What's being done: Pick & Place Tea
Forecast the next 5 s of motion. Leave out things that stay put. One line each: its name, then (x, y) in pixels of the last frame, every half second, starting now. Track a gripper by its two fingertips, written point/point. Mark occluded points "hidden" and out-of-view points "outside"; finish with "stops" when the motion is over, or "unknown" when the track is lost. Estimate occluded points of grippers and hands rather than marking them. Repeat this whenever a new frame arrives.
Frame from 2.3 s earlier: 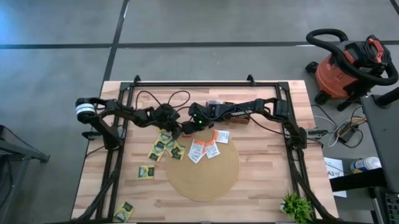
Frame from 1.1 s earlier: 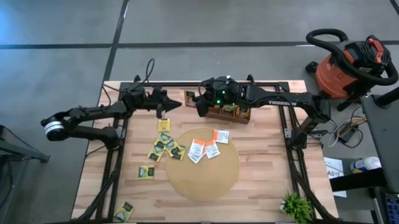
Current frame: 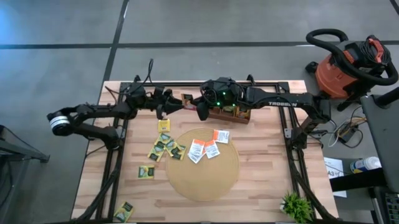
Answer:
red tea bag: (188, 102) (188, 102) (188, 103) (190, 107) (191, 110) (200, 110) (207, 110) (209, 109) (210, 108) hidden hidden
robot's left gripper: (185, 103)/(184, 106) (187, 104)/(186, 107) (191, 105)/(191, 105) (191, 109)/(191, 109) (191, 111)/(191, 111) (197, 109)/(197, 110) (208, 112)/(208, 113) (210, 111)/(210, 111) (211, 113)/(211, 113) (211, 108)/(211, 111) (206, 110)/(206, 115)
robot's right gripper: (191, 102)/(191, 102) (191, 102)/(191, 102) (192, 102)/(192, 102) (195, 105)/(196, 104) (199, 106)/(202, 101) (202, 101)/(204, 97) (211, 107)/(212, 103) (210, 109)/(212, 105) (211, 108)/(211, 107) (216, 108)/(216, 108) (235, 110)/(235, 110)

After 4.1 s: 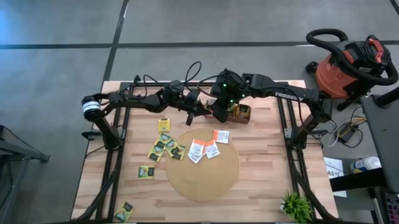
red tea bag: (211, 108) hidden hidden hidden hidden (238, 110) (238, 111) (239, 112) (234, 110) (230, 111) (230, 110)
robot's left gripper: (211, 112)/(211, 113) (211, 107)/(211, 111) (204, 109)/(205, 114) (187, 103)/(188, 108) (180, 102)/(182, 106) (180, 102)/(182, 106) (180, 102)/(182, 106) (180, 101)/(182, 105) (194, 98)/(195, 103) (218, 101)/(218, 106) (225, 109)/(225, 113)
robot's right gripper: (212, 108)/(212, 108) (217, 108)/(217, 108) (236, 109)/(236, 109) (243, 110)/(243, 110) (243, 107)/(243, 107) (243, 111)/(243, 111) (245, 114)/(245, 114) (248, 110)/(248, 110) (237, 108)/(237, 108) (236, 111)/(236, 111) (236, 111)/(236, 111)

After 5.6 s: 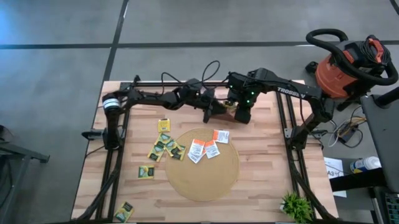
red tea bag: (231, 110) (229, 110) (228, 110) (237, 111) (237, 111) (238, 111) (239, 111) (226, 105) (224, 106) (222, 107) hidden
robot's left gripper: (226, 109)/(226, 112) (227, 109)/(228, 112) (228, 112)/(228, 116) (223, 112)/(223, 115) (212, 101)/(212, 104) (193, 95)/(194, 98) (188, 96)/(189, 99) (199, 94)/(201, 97) (217, 97)/(217, 100) (219, 103)/(219, 106) (218, 100)/(218, 103)
robot's right gripper: (240, 112)/(240, 112) (237, 112)/(237, 112) (235, 110)/(235, 110) (247, 111)/(247, 111) (247, 110)/(247, 110) (246, 112)/(246, 112) (249, 109)/(249, 109) (232, 102)/(232, 102) (228, 105)/(228, 105) (228, 105)/(228, 105) (232, 107)/(232, 107)

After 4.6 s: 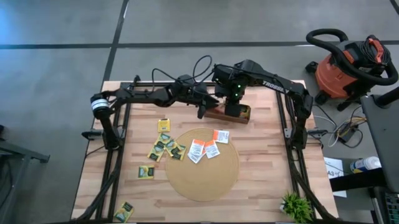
red tea bag: (221, 107) hidden hidden hidden hidden hidden hidden (236, 112) stops
robot's left gripper: (218, 101)/(218, 105) (217, 100)/(217, 103) (212, 102)/(213, 105) (212, 104)/(212, 107) (211, 104)/(212, 107) (216, 104)/(216, 107) (230, 108)/(230, 111) (232, 111)/(232, 114) (233, 116)/(233, 119) (229, 106)/(230, 109) (230, 103)/(231, 107)
robot's right gripper: (229, 105)/(229, 105) (234, 108)/(234, 108) (241, 110)/(241, 110) (244, 111)/(244, 111) (244, 113)/(244, 113) (244, 112)/(244, 112) (239, 111)/(239, 111) stops

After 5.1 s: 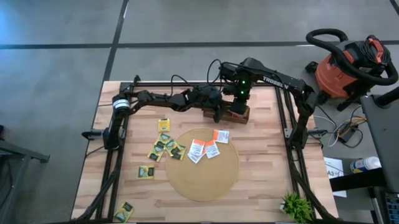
robot's left gripper: (230, 105)/(231, 108) (231, 106)/(232, 109) (232, 107)/(232, 110) (229, 107)/(229, 110) (213, 100)/(214, 103) (192, 95)/(193, 98) (187, 94)/(189, 96) stops

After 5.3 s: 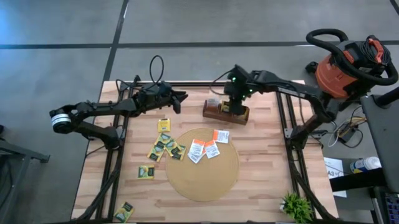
robot's left gripper: (186, 93)/(188, 95) (184, 96)/(186, 97) (183, 105)/(185, 106) (176, 121)/(179, 122) (174, 124)/(177, 125) (170, 128)/(173, 129) (172, 127)/(174, 129) (178, 123)/(180, 125) (188, 122)/(190, 125) (210, 127)/(211, 130) (216, 133)/(216, 137)
robot's right gripper: (228, 103)/(229, 99) (218, 94)/(220, 90) (218, 100)/(219, 98) (214, 95)/(215, 93) (212, 101)/(213, 99) (205, 114)/(206, 112) (205, 117)/(206, 115) (213, 110)/(214, 108) (230, 132)/(231, 131) (231, 135)/(234, 135) (227, 137)/(232, 137)

